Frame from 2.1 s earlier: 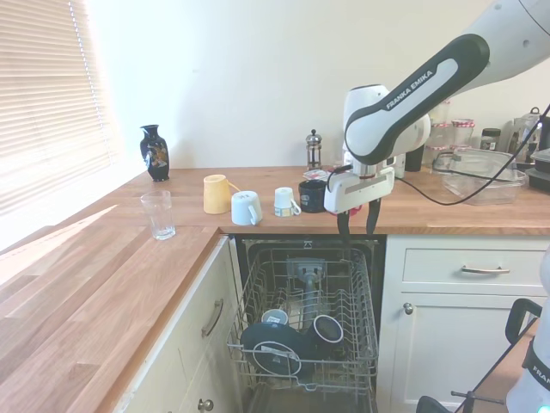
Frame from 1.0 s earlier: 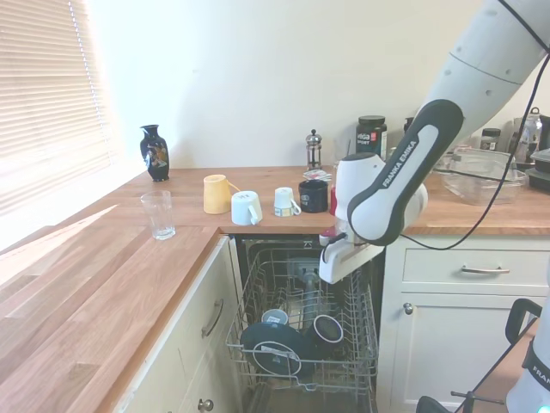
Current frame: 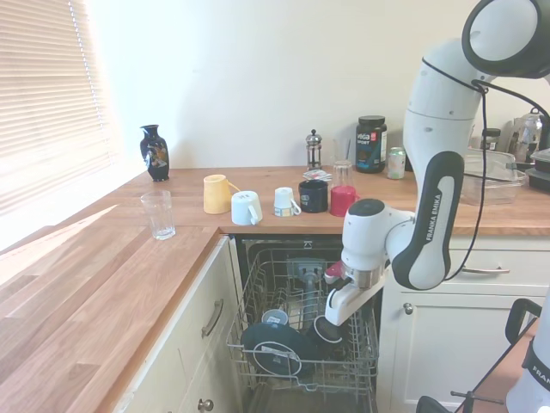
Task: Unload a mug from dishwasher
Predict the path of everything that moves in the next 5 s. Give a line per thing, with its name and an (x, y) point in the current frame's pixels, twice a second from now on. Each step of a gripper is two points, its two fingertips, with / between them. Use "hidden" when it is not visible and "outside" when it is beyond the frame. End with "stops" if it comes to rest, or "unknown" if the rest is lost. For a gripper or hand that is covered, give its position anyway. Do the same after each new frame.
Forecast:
gripper: (363, 321)/(344, 339) (360, 324)/(343, 345) (359, 316)/(348, 340) (350, 314)/(339, 338) (344, 330)/(336, 357) (344, 336)/(337, 362) (340, 341)/(331, 366) (335, 340)/(325, 364) (331, 347)/(325, 359) (330, 353)/(328, 358) (329, 351)/(328, 354)

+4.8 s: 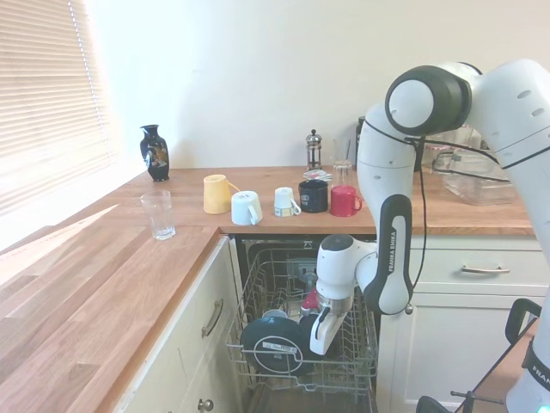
dark blue mug with white rim: (318, 333) (316, 329) (315, 322) (313, 310) (313, 294) (317, 273) (324, 250) (331, 227) (342, 212) (359, 198) (375, 195)
dark teal plate: (278, 347) (278, 345) (280, 343) (283, 337) (284, 334) (284, 336) stops
gripper: (330, 354)/(328, 357) (332, 346)/(331, 348) (334, 335)/(332, 337) (334, 319)/(333, 321) (328, 304)/(327, 306) (330, 279)/(328, 280) (339, 255)/(337, 256) (346, 231)/(344, 232) (357, 217)/(354, 218) (370, 205)/(367, 206) (387, 201)/(384, 202)

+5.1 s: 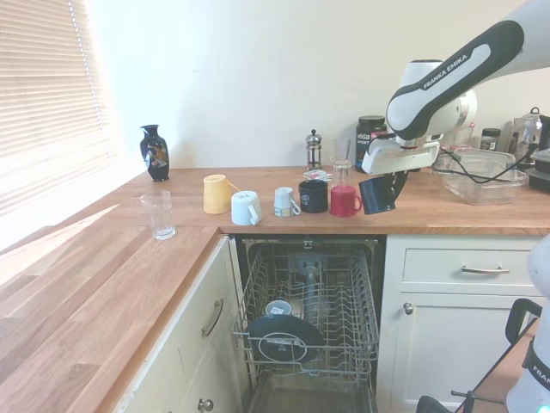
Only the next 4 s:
dark blue mug with white rim: (378, 194) (388, 201) (391, 201) (386, 200) (383, 202) stops
gripper: (389, 202)/(386, 202) (403, 208)/(400, 209) (403, 209)/(400, 209) (396, 206)/(394, 207) (394, 215)/(391, 216) (390, 213)/(388, 213) (391, 213)/(388, 214) (399, 198)/(390, 200) unknown

